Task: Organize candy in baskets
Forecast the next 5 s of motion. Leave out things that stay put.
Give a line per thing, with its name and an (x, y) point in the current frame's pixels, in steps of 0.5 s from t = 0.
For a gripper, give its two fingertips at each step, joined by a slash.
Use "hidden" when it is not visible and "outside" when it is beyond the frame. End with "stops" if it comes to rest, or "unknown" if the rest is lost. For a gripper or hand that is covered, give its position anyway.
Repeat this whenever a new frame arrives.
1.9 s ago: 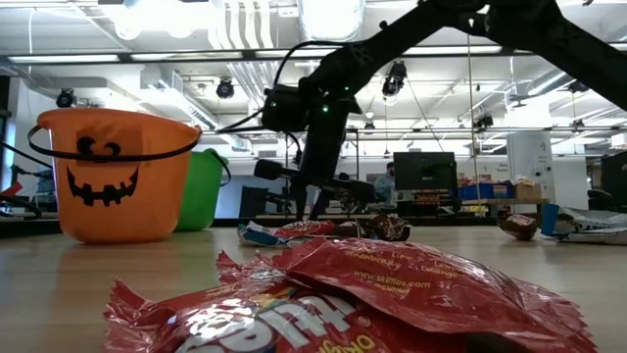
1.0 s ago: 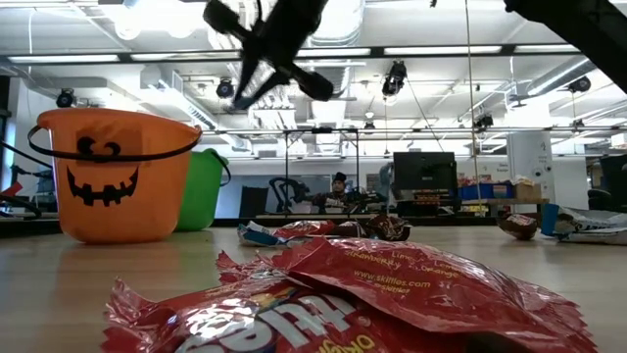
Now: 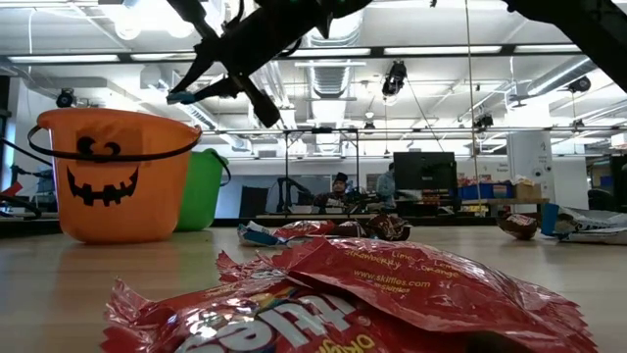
brown wrapped candy: (517, 227) (517, 227) (517, 227) (517, 227) (517, 227) (517, 227) (517, 227) (517, 227) (509, 227) (503, 227) (502, 227)
robot's right gripper: (176, 98)/(177, 98) (163, 83)/(174, 96) (175, 76)/(191, 94) (352, 115)/(369, 116) (396, 155)/(415, 150) (468, 139)/(492, 136) (519, 172)/(545, 171) (523, 211)/(549, 213) (512, 220)/(536, 223) (501, 239)/(524, 244) (510, 244)/(517, 245)

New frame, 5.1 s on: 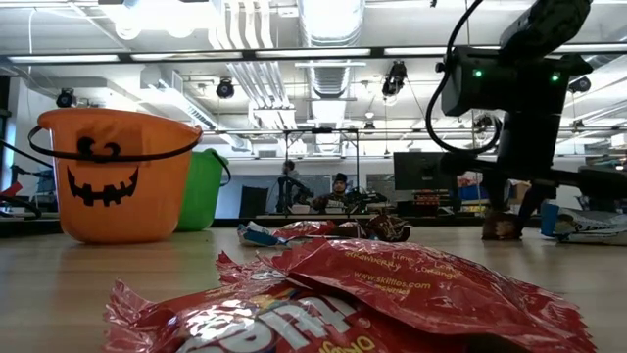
brown wrapped candy: (502, 227) (403, 139) (328, 105) (289, 75) (258, 45) (239, 26) hidden hidden hidden hidden hidden
robot's right gripper: (509, 242)/(513, 243) (403, 150)/(405, 151) (328, 101)/(330, 102) (260, 78)/(262, 80) (248, 47)/(251, 49) (233, 16)/(235, 19) outside/(227, 0) outside outside outside outside

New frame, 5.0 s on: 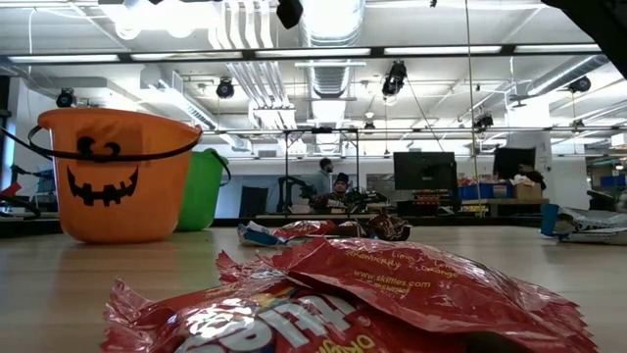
brown wrapped candy: hidden hidden hidden hidden hidden hidden hidden hidden (209, 16) (189, 53) (174, 85)
robot's left gripper: outside outside outside (218, 3)/outside (231, 6)/outside outside outside outside (213, 23)/(213, 23) (177, 66)/(177, 66) (169, 93)/(169, 93)
robot's right gripper: outside outside outside outside outside outside outside outside outside/(235, 4) (231, 18)/(250, 37) (266, 68)/(287, 79)

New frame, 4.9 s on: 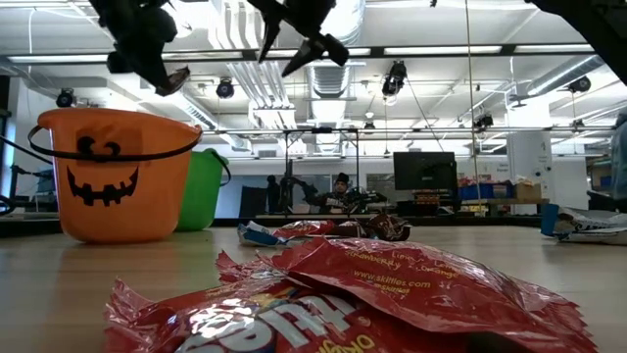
brown wrapped candy: (173, 81) (178, 102) (184, 124) hidden hidden hidden hidden hidden hidden hidden hidden
brown wrapped candy: (388, 227) (388, 227) (388, 227) (388, 227) (388, 227) (388, 228) (389, 228) (385, 221) (364, 186) (333, 131) (290, 34)
robot's left gripper: (168, 90)/(168, 90) (176, 106)/(177, 105) (174, 123)/(182, 117) (185, 59)/(189, 46) (165, 60)/(171, 53) (156, 62)/(163, 59) (154, 59)/(161, 56) (154, 59)/(161, 56) (155, 59)/(161, 56) (172, 31)/(173, 15) (182, 9)/outside
robot's right gripper: (261, 62)/(282, 75) (279, 79)/(300, 88) (298, 91)/(318, 97) (351, 117)/(376, 118) (379, 166)/(412, 161) (363, 201)/(400, 202) (376, 216)/(416, 218) (375, 245)/(413, 251) (401, 253)/(405, 254) (334, 143)/(337, 143) (277, 26)/(280, 28)

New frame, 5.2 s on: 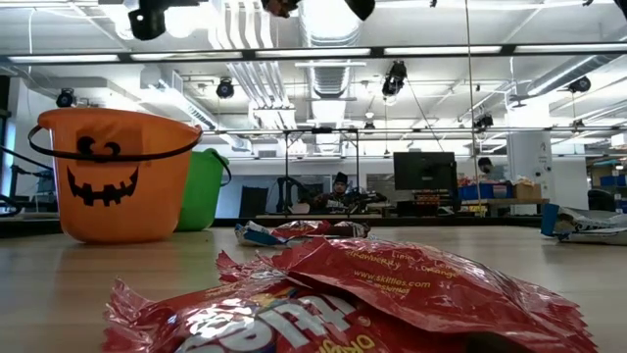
robot's left gripper: (200, 3)/outside outside (261, 4)/outside (272, 7)/outside (272, 5)/outside (272, 5)/outside (273, 2)/outside outside outside outside (280, 0)/(280, 0)
robot's right gripper: (271, 12)/(273, 13) (269, 16)/(271, 18) (269, 17)/(271, 19) (270, 19)/(272, 21) (269, 15)/(270, 17) (268, 8)/(270, 10) (266, 5)/(267, 6) (267, 6)/(269, 8) (268, 8)/(270, 10) (264, 8)/(278, 21) (262, 6)/(283, 25)

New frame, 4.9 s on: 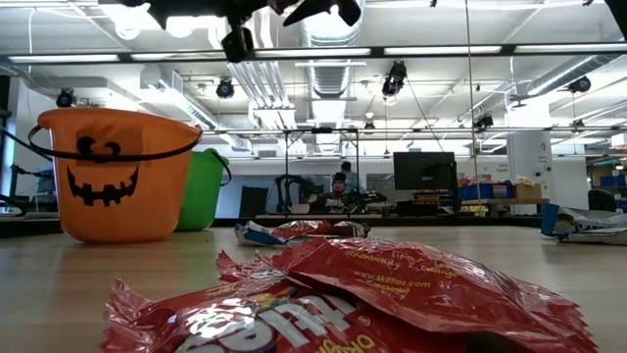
brown wrapped candy: (280, 2) (276, 23) hidden hidden hidden hidden hidden hidden hidden hidden hidden
dark brown and white candy: (347, 230) (347, 230) (347, 230) (347, 230) (347, 230) (347, 230) (347, 230) (347, 230) (347, 230) (352, 231) (360, 231)
robot's left gripper: outside (274, 22)/(274, 21) (247, 79)/(247, 78) (201, 125)/(202, 124) (176, 127)/(184, 121) (199, 76)/(202, 60) (184, 52)/(188, 36) (184, 56)/(188, 41) (187, 60)/(190, 46) (188, 62)/(190, 48) (187, 65)/(190, 52)
robot's right gripper: (262, 6)/(283, 25) (261, 5)/(282, 24) (262, 6)/(283, 25) (284, 32)/(307, 47) (306, 50)/(330, 62) (333, 117)/(364, 122) (334, 171)/(367, 174) (329, 190)/(363, 198) (345, 215)/(381, 222) (338, 230)/(373, 239) (355, 246)/(388, 253)

